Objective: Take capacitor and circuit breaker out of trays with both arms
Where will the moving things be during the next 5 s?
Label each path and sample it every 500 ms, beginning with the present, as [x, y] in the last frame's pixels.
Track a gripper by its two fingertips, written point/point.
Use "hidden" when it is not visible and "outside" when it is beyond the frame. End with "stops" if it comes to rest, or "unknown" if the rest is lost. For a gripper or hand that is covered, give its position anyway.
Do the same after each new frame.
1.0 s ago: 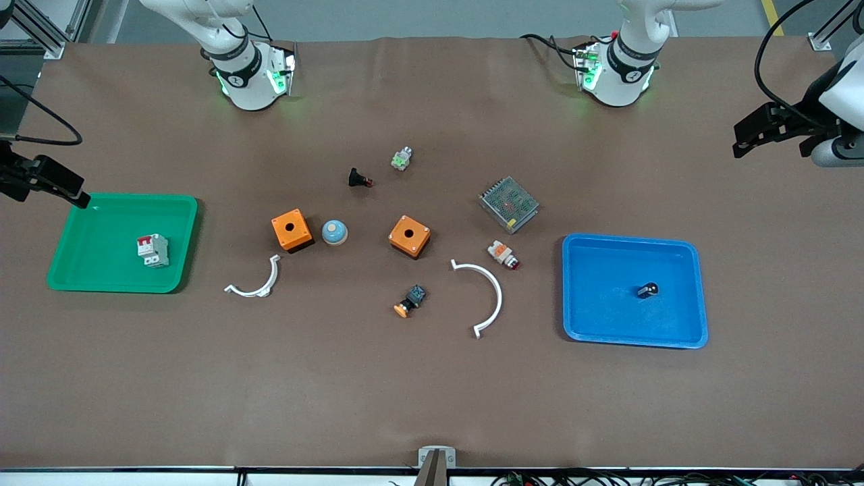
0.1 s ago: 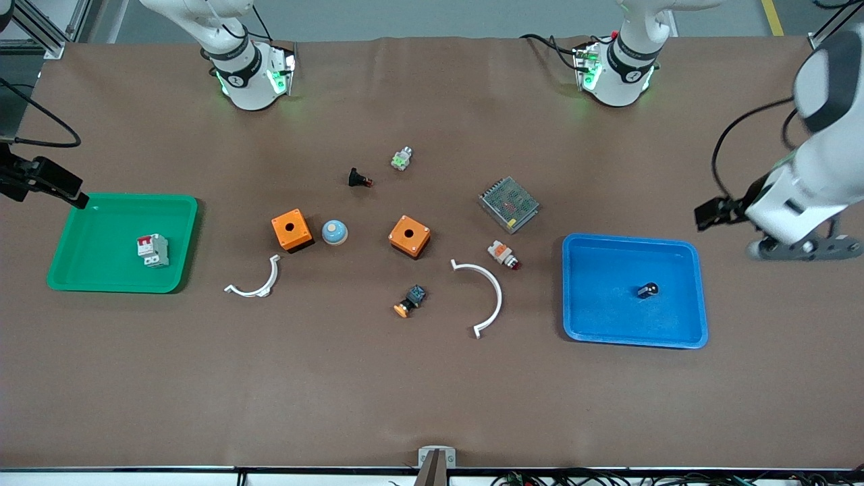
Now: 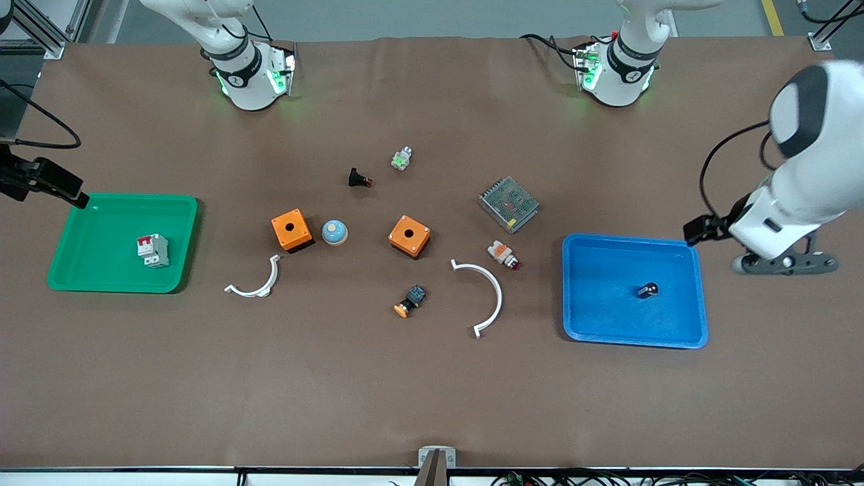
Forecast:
white and red circuit breaker: [153, 250] [153, 250] [153, 250] [154, 251] [155, 252] [162, 268] [211, 281] [278, 294] [293, 298] stops
small black capacitor: [648, 290] [648, 290] [648, 290] [646, 287] [644, 283] hidden hidden hidden hidden [452, 196] [452, 196]
robot's left gripper: [691, 242]/[741, 241] [668, 276]/[708, 274] [641, 287]/[669, 287] [642, 293]/[660, 293] [643, 293]/[656, 293] [605, 250]/[620, 250] [490, 210]/[503, 207] [452, 200]/[463, 196] [441, 210]/[463, 199] [505, 258]/[541, 239] [641, 268]/[692, 254]
robot's right gripper: [28, 196]/[84, 203] [65, 210]/[114, 209] [104, 234]/[144, 230] [128, 250]/[164, 244] [144, 251]/[162, 248] [141, 267]/[157, 265] [204, 277]/[219, 281] [278, 289]/[291, 297] [273, 292]/[297, 309] [185, 289]/[220, 308] [76, 269]/[117, 282]

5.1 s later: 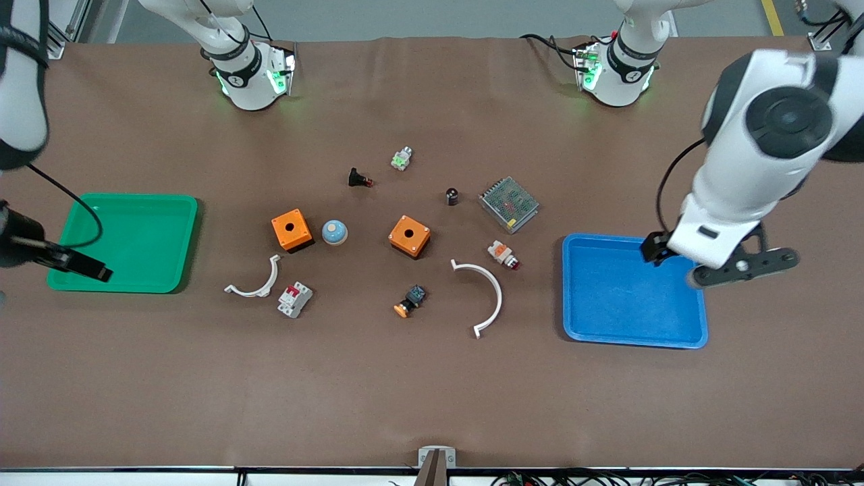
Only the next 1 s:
robot's left gripper: [659, 260]/[713, 248] [714, 215]/[772, 208] [722, 173]/[779, 167]
robot's right gripper: [60, 261]/[104, 274] [38, 216]/[90, 225] [49, 205]/[100, 214]

